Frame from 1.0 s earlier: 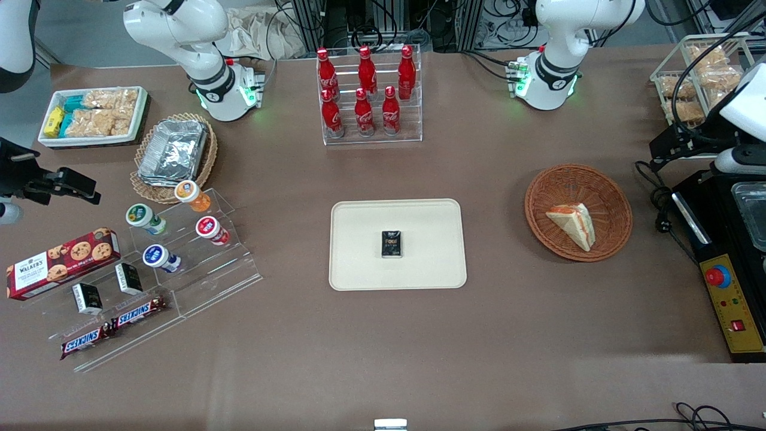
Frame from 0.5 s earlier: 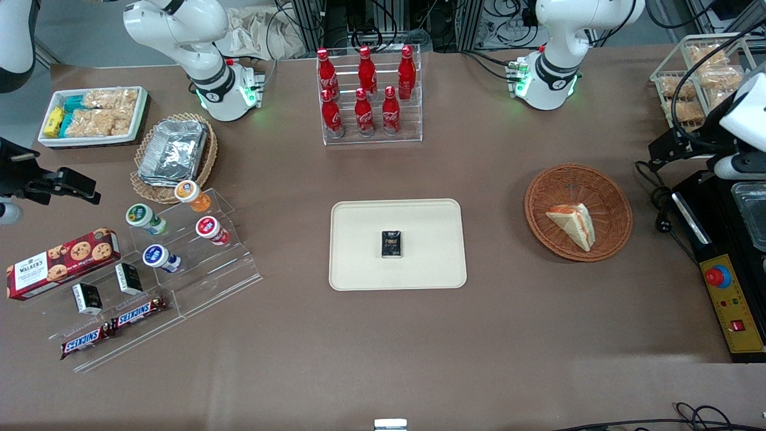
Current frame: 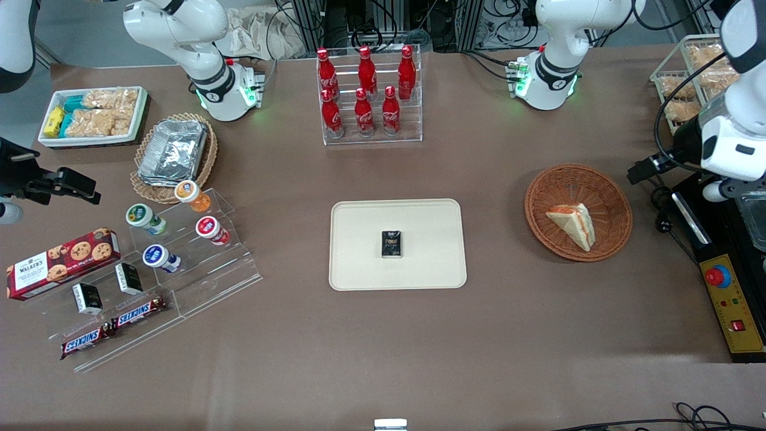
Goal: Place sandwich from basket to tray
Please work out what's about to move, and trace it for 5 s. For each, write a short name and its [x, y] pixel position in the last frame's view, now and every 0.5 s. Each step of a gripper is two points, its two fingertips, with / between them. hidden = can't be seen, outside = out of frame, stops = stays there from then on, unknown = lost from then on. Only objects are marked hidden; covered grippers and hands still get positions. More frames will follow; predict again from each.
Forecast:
triangular sandwich: [574, 224] [574, 224] [574, 224] [574, 224] [575, 223] [588, 214] [639, 189] [629, 175] [523, 195] [459, 240] [440, 248]
gripper: [631, 182]/[669, 164] [602, 205]/[627, 180] [584, 217]/[603, 191] [572, 222]/[589, 198] [572, 218]/[580, 207] [582, 208]/[586, 203] [643, 176]/[651, 171] [629, 153]/[639, 149] [509, 178]/[518, 176] [450, 219]/[458, 218] [442, 232]/[449, 232]

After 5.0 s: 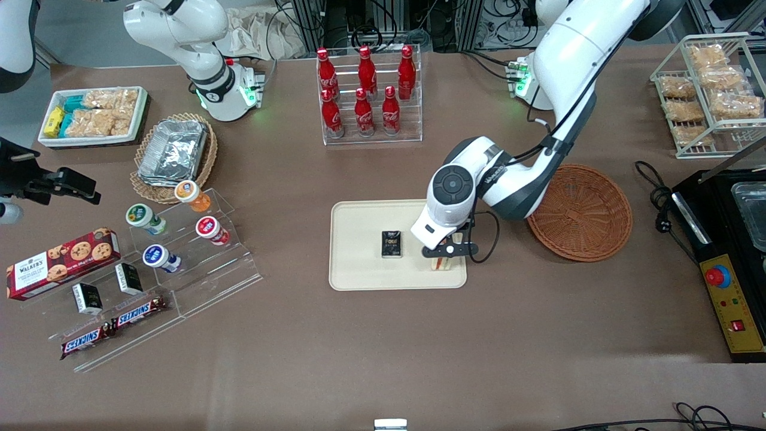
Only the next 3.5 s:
gripper: [442, 232]/[449, 232] [440, 235]/[449, 234] [430, 236]/[459, 233] [438, 249]/[473, 239] [493, 234]/[535, 214] [598, 181]/[652, 172] [676, 149]/[733, 151] [662, 143]/[717, 146]

